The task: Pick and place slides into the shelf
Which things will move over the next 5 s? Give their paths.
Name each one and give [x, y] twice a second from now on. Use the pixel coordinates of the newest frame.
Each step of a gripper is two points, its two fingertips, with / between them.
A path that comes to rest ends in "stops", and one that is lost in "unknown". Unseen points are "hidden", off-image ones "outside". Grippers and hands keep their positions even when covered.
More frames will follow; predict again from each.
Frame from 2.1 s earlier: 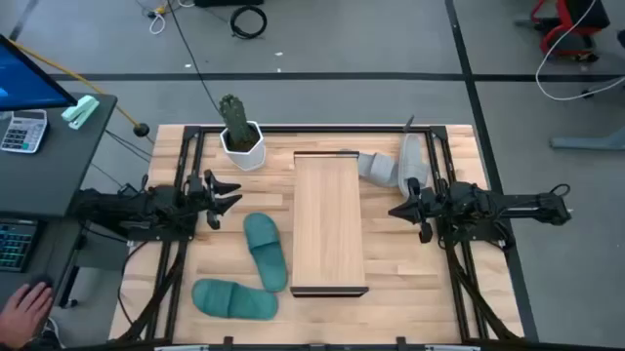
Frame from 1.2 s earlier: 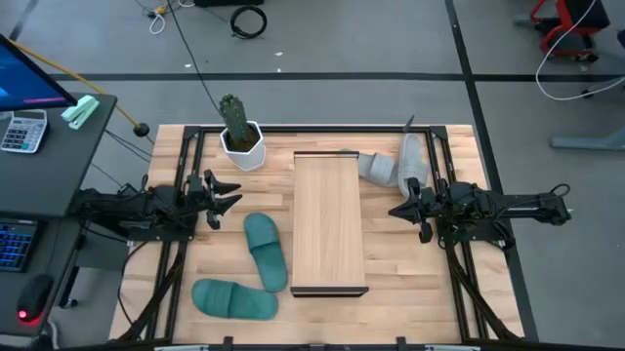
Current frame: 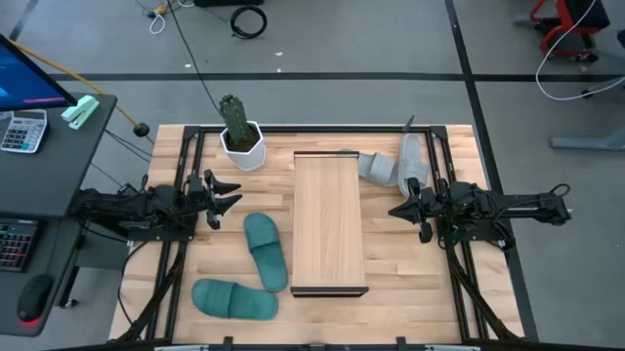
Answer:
robot's left gripper: [241, 186]/[242, 195] [241, 186]/[242, 195] [241, 186]/[242, 195] [241, 186]/[242, 195] [241, 187]/[242, 194] [241, 186]/[239, 190] [240, 186]/[237, 188] [240, 185]/[237, 186] [240, 185]/[237, 187] [239, 182]/[236, 184] [230, 172]/[227, 176]
robot's right gripper: [388, 214]/[388, 213] [388, 214]/[388, 213] [388, 214]/[388, 213] [387, 211]/[387, 210] [387, 211]/[387, 210] [393, 202]/[393, 202] [405, 167]/[405, 167] [423, 144]/[426, 142] [433, 139]/[446, 134] [419, 143]/[431, 138] [410, 151]/[421, 145]

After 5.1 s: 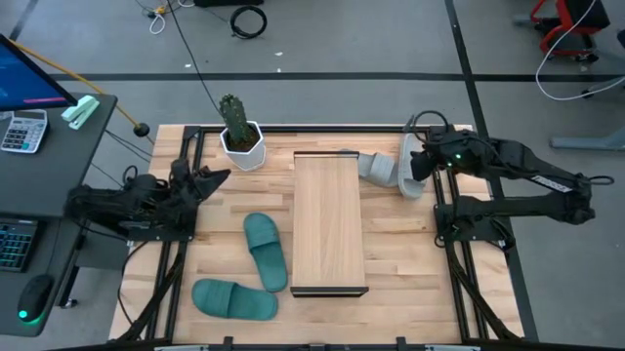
robot's left gripper: [232, 171]/[229, 175] [247, 180]/[246, 185] [255, 187]/[254, 192] [260, 194]/[259, 200] stops
robot's right gripper: [409, 154]/[421, 147] [412, 152]/[424, 147] [412, 157]/[422, 149] [416, 172]/[425, 163] [415, 184]/[422, 172] [413, 188]/[418, 176] [412, 185]/[418, 174] [417, 190]/[425, 180] [415, 181]/[424, 173] [417, 175]/[420, 173] [419, 172]/[419, 172]

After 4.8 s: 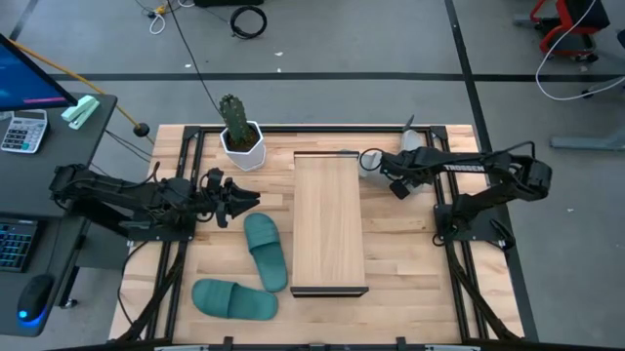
gray slide sandal: [412, 163] [405, 157] [396, 134] [380, 117] [358, 130] [333, 155] [321, 168] stops
robot's right gripper: [418, 174]/[418, 174] [420, 164]/[421, 164] [416, 139]/[417, 139] [400, 120]/[400, 119] [376, 127]/[376, 127] [351, 151]/[351, 151] [336, 162]/[336, 161] [340, 152]/[340, 151] [344, 150]/[344, 150] [341, 152]/[341, 152] [341, 156]/[340, 156]

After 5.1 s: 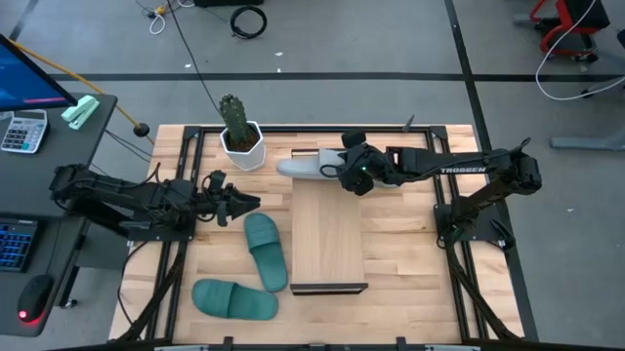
robot's right gripper: [340, 156]/[339, 155] [340, 153]/[340, 153] [344, 161]/[344, 160] [347, 165]/[346, 161] [349, 163]/[347, 156] [353, 165]/[350, 155] [355, 164]/[353, 152] [355, 177]/[352, 166] [346, 200]/[343, 190] [335, 206]/[332, 196] [331, 194]/[329, 185]

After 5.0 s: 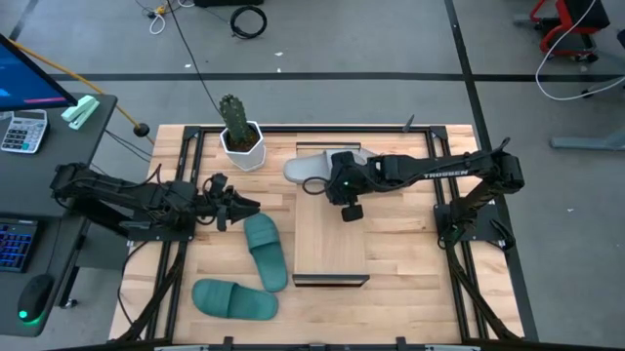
robot's right gripper: [331, 194]/[329, 185] [331, 190]/[330, 182] [331, 186]/[331, 179] [329, 185]/[329, 178] [330, 183]/[329, 175] [329, 185]/[329, 177] [330, 192]/[329, 180] [326, 190]/[324, 177] [341, 176]/[341, 162] [366, 142]/[372, 131] [378, 121]/[387, 112]

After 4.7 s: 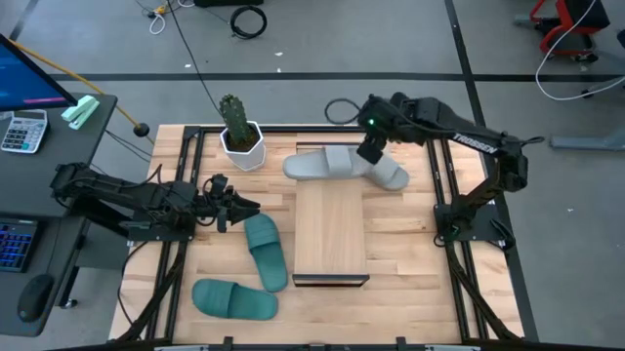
robot's right gripper: [371, 133]/[378, 122] [381, 125]/[389, 117] [386, 142]/[394, 134] [404, 150]/[414, 147] [406, 164]/[415, 165] [404, 171]/[413, 174] [404, 171]/[413, 174] [405, 175]/[414, 179] [395, 174]/[402, 180] [391, 171]/[397, 177] [393, 167]/[398, 173]

